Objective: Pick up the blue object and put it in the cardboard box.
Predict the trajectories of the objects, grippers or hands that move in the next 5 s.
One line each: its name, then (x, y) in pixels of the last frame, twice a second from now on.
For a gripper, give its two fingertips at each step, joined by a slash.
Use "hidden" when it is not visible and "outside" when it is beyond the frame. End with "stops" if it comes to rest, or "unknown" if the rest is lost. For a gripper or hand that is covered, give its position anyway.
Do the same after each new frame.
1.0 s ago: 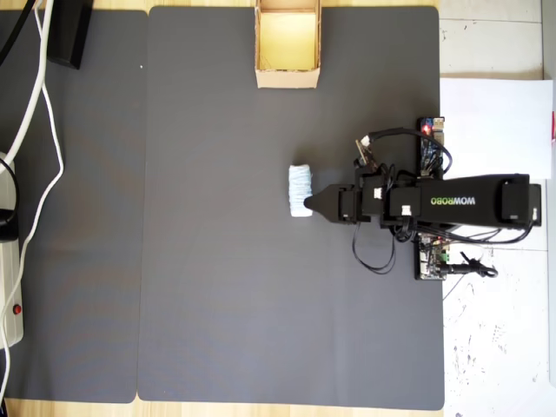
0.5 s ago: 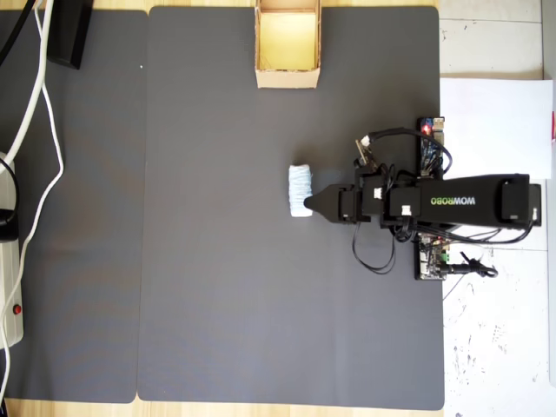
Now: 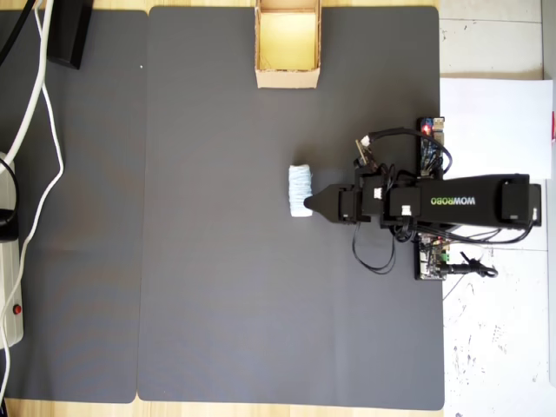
light blue yarn spool: (301, 190) (301, 190) (301, 190) (301, 190) (301, 190) (301, 190) (301, 190) (300, 190) (297, 186) (305, 175) (304, 134)
black robot gripper: (305, 202)/(308, 202) (305, 202)/(308, 202) (305, 202)/(308, 202) (304, 198)/(308, 199) (303, 195)/(309, 195) (304, 189)/(323, 192) (294, 194)/(322, 195) (285, 198)/(312, 197) (285, 193)/(306, 193) (296, 182)/(312, 185) (295, 136)/(309, 143)

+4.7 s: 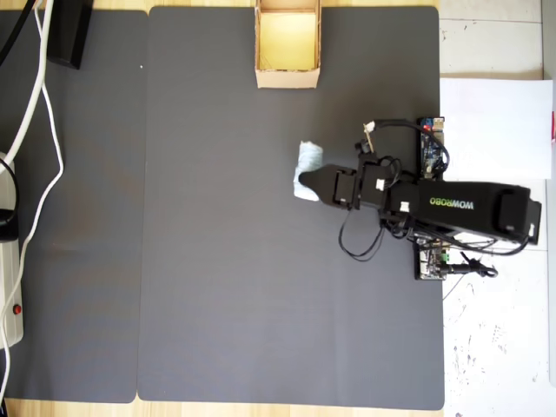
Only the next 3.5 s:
light blue yarn spool: (308, 171) (301, 108) (299, 51) (292, 25) stops
black robot gripper: (300, 178)/(314, 182) (292, 107)/(305, 117) (289, 43)/(300, 59) (291, 16)/(300, 40) (289, 62)/(301, 82) (292, 114)/(302, 126) (298, 147)/(305, 154) (303, 180)/(307, 183)

